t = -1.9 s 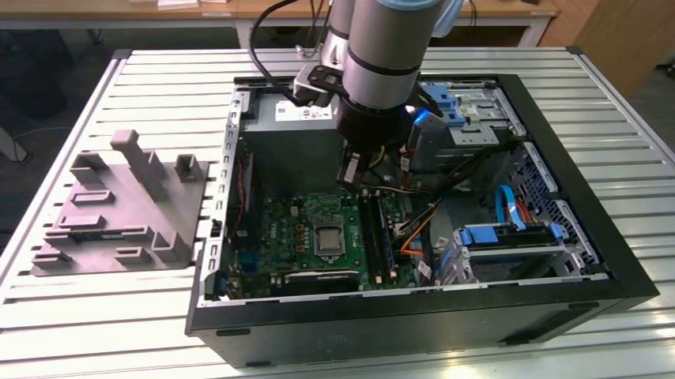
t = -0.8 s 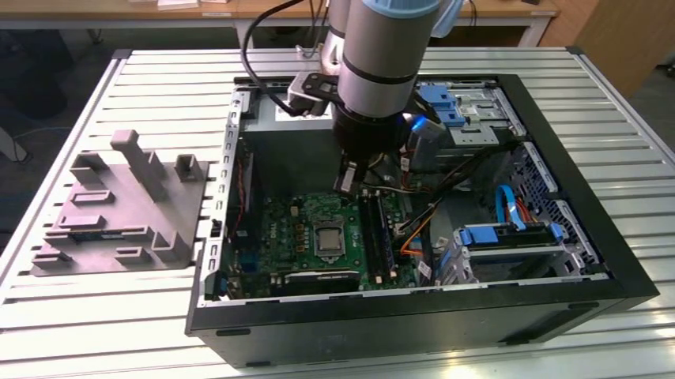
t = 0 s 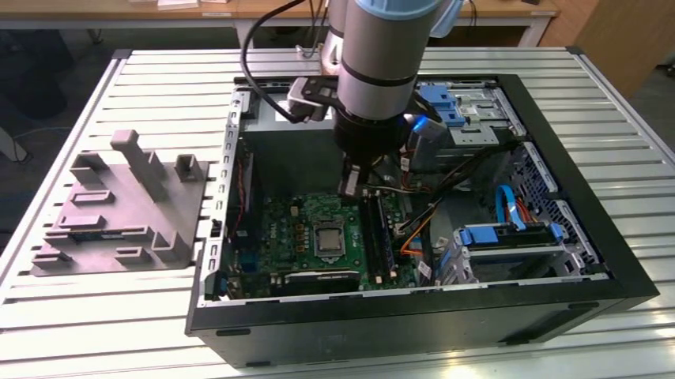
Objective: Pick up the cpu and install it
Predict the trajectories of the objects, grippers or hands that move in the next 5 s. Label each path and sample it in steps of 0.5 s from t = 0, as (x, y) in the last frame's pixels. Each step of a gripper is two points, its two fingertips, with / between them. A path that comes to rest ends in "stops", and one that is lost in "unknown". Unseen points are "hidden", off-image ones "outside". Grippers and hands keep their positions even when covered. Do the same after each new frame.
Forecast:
gripper: (353, 202)/(353, 203) (353, 204)/(353, 204) (353, 208)/(353, 208) (353, 211)/(353, 211) (353, 213)/(353, 214) (354, 215)/(354, 215) (354, 215)/(354, 215) (354, 216)/(354, 217) (354, 219)/(354, 219) (354, 223)/(354, 223) (354, 227)/(354, 227)

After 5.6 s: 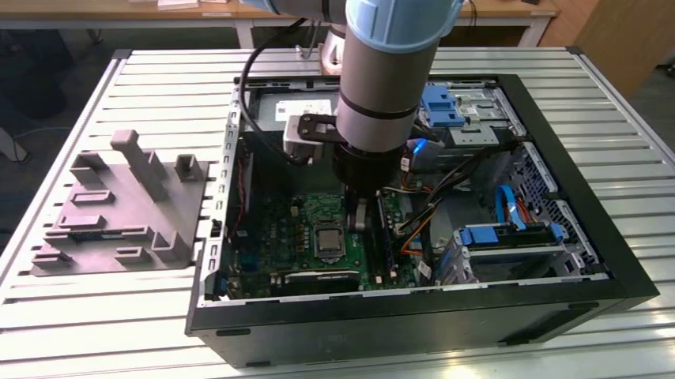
gripper: (354, 232)/(354, 232) (354, 235)/(354, 235) (354, 238)/(354, 238) (355, 240)/(355, 240) (354, 242)/(354, 243) (353, 244)/(353, 244) (353, 245)/(353, 246) stops

